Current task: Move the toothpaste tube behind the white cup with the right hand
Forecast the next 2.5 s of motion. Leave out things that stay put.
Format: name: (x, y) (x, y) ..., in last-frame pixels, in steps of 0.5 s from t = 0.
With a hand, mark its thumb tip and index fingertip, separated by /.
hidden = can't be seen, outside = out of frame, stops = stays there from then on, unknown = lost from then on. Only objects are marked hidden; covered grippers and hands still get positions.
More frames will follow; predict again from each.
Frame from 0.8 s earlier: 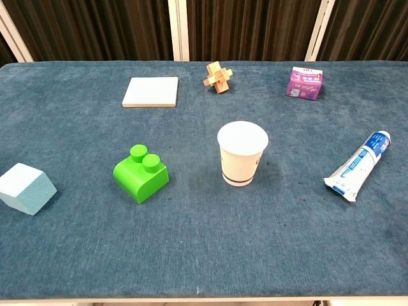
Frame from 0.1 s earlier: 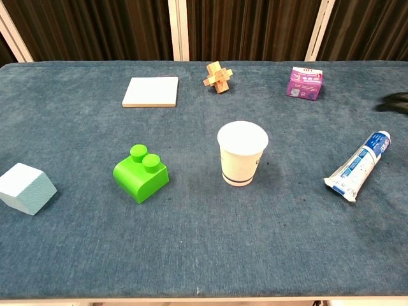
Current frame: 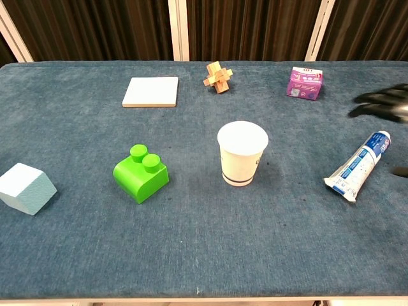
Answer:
white and blue toothpaste tube: (358, 166) (363, 163) (339, 135) (265, 105) (213, 121) (212, 128)
right hand: (391, 171)/(349, 115) (382, 169)/(363, 137) (348, 143)/(346, 127) (274, 113)/(274, 98) (231, 123)/(216, 97) (239, 122)/(206, 80)

